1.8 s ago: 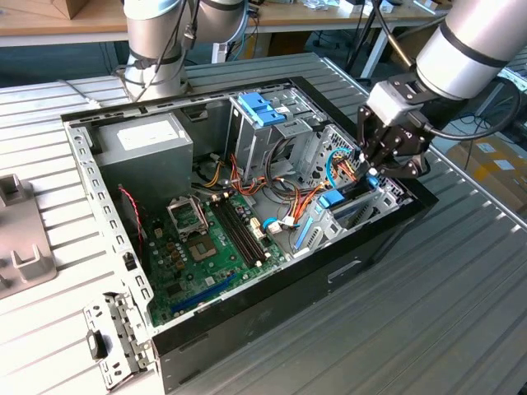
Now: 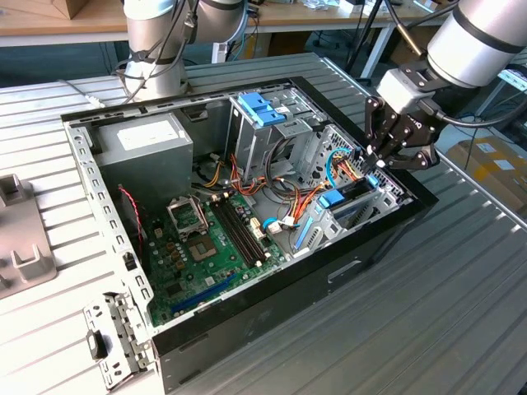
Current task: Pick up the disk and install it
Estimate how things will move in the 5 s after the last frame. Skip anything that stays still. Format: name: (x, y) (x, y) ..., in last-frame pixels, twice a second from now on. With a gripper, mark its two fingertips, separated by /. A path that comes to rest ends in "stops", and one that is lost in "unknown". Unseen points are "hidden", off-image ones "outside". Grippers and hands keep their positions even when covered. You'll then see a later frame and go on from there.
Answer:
gripper: (371, 167)/(371, 167) (371, 167)/(371, 167) (368, 164)/(373, 170) (366, 160)/(376, 173) (365, 157)/(376, 170) (370, 155)/(380, 168) (366, 149)/(376, 161) (365, 142)/(376, 154) (360, 140)/(370, 153) stops

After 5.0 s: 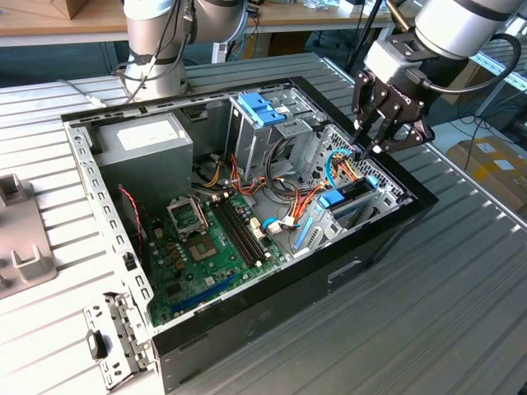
gripper: (357, 142)/(368, 155) (354, 143)/(365, 156) (353, 144)/(364, 156) (355, 145)/(362, 155) (358, 150)/(358, 150) (358, 150)/(359, 150) (355, 145)/(362, 155) (357, 149)/(368, 162) (360, 154)/(371, 166) (358, 156)/(369, 168) (362, 161)/(364, 164)

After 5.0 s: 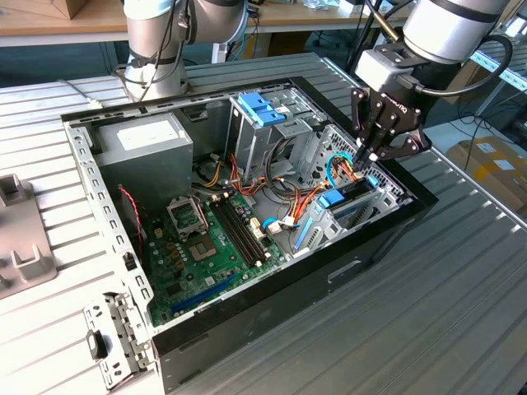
gripper: (362, 161)/(364, 164) (360, 163)/(363, 165) (357, 165)/(360, 168) (356, 166)/(358, 169) (355, 168)/(358, 171) (356, 170)/(358, 173) (355, 173)/(358, 176) (354, 176)/(357, 179) (354, 178)/(357, 181) (352, 180)/(355, 183) (350, 182)/(352, 185)

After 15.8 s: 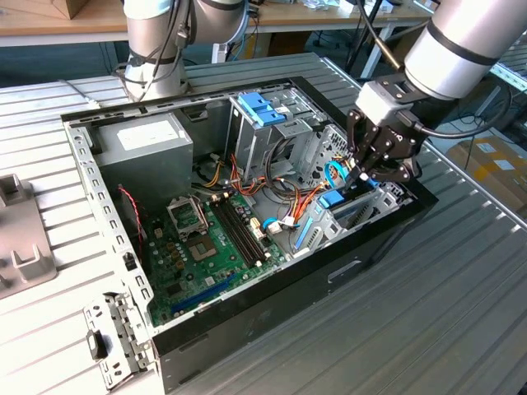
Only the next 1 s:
gripper: (355, 183)/(355, 183) (360, 178)/(361, 178) (367, 171)/(367, 171)

